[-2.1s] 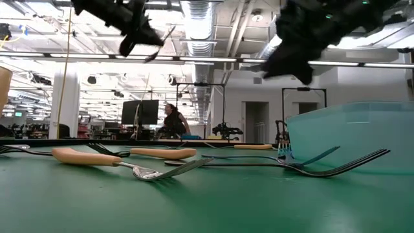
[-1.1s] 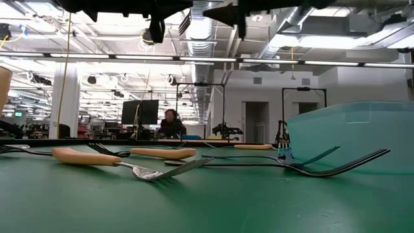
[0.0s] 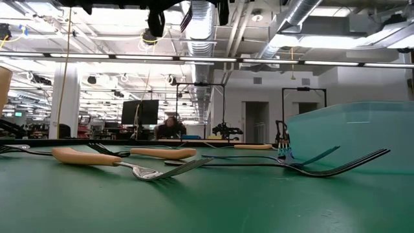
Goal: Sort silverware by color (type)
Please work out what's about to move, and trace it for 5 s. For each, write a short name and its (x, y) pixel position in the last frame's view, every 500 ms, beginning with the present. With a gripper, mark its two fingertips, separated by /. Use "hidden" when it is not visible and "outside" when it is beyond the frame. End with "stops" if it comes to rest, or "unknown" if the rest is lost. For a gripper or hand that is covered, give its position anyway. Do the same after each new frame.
dark metal fork: (182, 16) (185, 12) (188, 7) hidden hidden hidden hidden hidden hidden hidden hidden
robot's left gripper: outside (176, 12)/(177, 3) outside outside outside (122, 8)/outside (121, 9)/(122, 1) (119, 11)/(120, 4) (119, 11)/(120, 4) stops

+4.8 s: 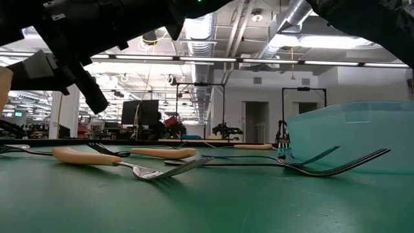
tan container: (5, 93) (6, 98) (8, 106) (9, 109) stops
robot's left gripper: (118, 14)/(119, 6) (117, 15)/(118, 7) (116, 15)/(117, 8) (113, 19)/(114, 12) (113, 21)/(114, 14) (121, 59)/(124, 54) (161, 86)/(163, 85) (158, 118)/(156, 118) (161, 127)/(159, 127) (163, 139)/(160, 140) (158, 139)/(156, 140)
robot's right gripper: outside outside outside outside (169, 43)/(175, 51) outside/(244, 6) outside outside outside outside outside

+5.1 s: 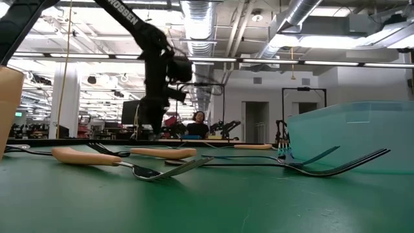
teal metal fork: (158, 146) (158, 146) (158, 146) (158, 146) (158, 146) (158, 146) (176, 145) (185, 146) stops
robot's left gripper: (159, 134)/(157, 135) (190, 114)/(191, 114) (197, 119)/(201, 119) (185, 130)/(191, 132) (180, 138)/(187, 142) (184, 143)/(184, 143) (189, 146)/(189, 146) (195, 141)/(195, 141) (165, 40)/(165, 40) outside outside
robot's right gripper: outside outside outside outside outside outside outside outside outside (183, 64)/(184, 64) (191, 135)/(190, 128)

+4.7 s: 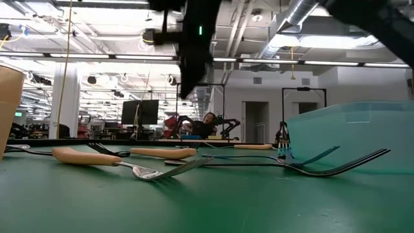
teal metal fork: (187, 146) (187, 146) (186, 146) (173, 142) (176, 146) (177, 148) (177, 148) (177, 148) (176, 148) (177, 138) (186, 104)
robot's left gripper: outside outside outside outside outside (98, 2)/outside (97, 5)/outside stops
robot's right gripper: (185, 104)/(184, 99) (188, 138)/(189, 132) (191, 150)/(191, 147) (192, 123)/(192, 123) (176, 80)/(178, 84) (181, 136)/(185, 137) (169, 141)/(173, 140) (167, 149)/(171, 148) (173, 154)/(174, 155) (178, 144)/(178, 144) (182, 96)/(182, 96)

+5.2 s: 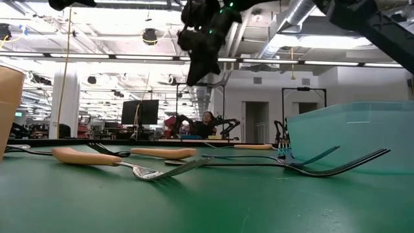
teal metal fork: (192, 84) (207, 62) (216, 41) (224, 31) (280, 58) (356, 71) (404, 76) hidden hidden hidden hidden
robot's left gripper: (96, 6)/outside (97, 7)/outside (100, 4)/outside (103, 4)/outside (108, 3)/outside (117, 12)/(122, 3) (124, 9)/(129, 0) stops
robot's right gripper: (188, 84)/(188, 84) (205, 63)/(205, 63) (220, 45)/(220, 45) (228, 30)/(227, 31) (280, 51)/(280, 52) (371, 77)/(370, 78) outside outside outside outside outside

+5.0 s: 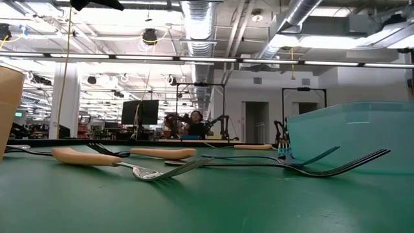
robot's left gripper: (124, 9)/(129, 0) (124, 9)/outside (125, 8)/outside (124, 7)/outside (119, 7)/outside (119, 6)/outside outside outside outside outside outside
robot's right gripper: outside outside outside outside outside outside (311, 22)/(301, 36) (234, 2)/(235, 12) outside outside (249, 40)/(251, 46)

